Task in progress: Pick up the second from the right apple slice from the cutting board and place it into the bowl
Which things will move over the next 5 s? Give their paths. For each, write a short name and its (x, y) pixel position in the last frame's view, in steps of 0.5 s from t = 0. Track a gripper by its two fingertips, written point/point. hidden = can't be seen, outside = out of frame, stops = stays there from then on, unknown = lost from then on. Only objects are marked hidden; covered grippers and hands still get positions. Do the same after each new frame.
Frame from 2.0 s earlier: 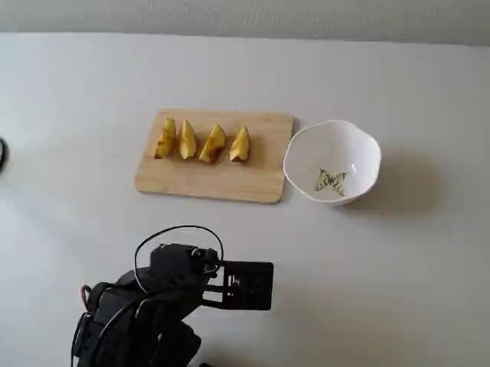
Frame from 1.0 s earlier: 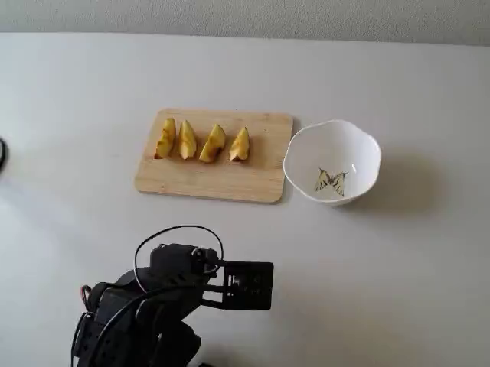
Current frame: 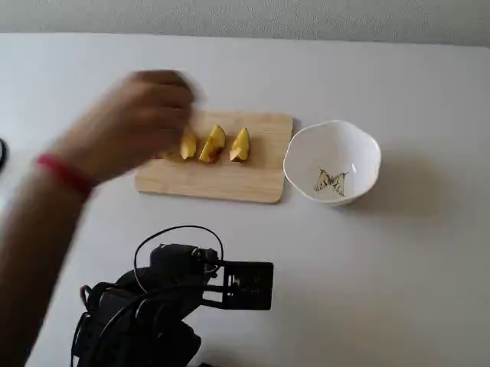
apple slice: (213, 144) (213, 144) (213, 144) (213, 144) (213, 144) (213, 144) (213, 144) (216, 146) (221, 112) (298, 110) (312, 164)
gripper: (217, 254)/(217, 254) (217, 254)/(217, 254) (214, 253)/(214, 253) (206, 248)/(201, 235) (197, 172)/(178, 151) (214, 137)/(198, 117) (218, 142)/(205, 124) (218, 148)/(213, 141) (198, 94)/(193, 85) (304, 102)/(303, 90) (328, 128)/(329, 81)

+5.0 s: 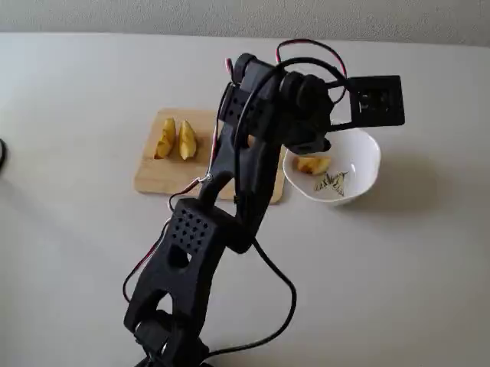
gripper: (328, 128)/(329, 81) (226, 31)/(223, 21) (56, 81)/(56, 81) (201, 211)/(201, 211) (221, 255)/(221, 255) stops

